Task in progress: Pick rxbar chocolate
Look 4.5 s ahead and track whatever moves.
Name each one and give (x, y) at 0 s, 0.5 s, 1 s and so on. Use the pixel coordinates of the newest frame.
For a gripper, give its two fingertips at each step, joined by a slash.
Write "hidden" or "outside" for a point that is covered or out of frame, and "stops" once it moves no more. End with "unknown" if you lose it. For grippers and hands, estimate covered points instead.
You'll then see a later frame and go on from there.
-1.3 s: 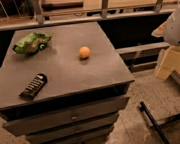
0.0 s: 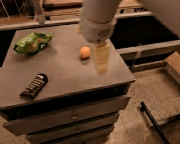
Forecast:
black chocolate RXBAR: (34, 86) (34, 86) (34, 86) (34, 86) (34, 86) (34, 86) (34, 86) (32, 86) (30, 87) (31, 85)
robot gripper: (78, 33)/(102, 75) (70, 33)/(95, 75) (61, 35)/(90, 74) (40, 51)/(75, 76) (23, 66)/(62, 80) (17, 73)/(57, 84) (20, 79)/(50, 85) (26, 82)/(42, 86) (28, 82)/(39, 85) (29, 81)/(40, 85)

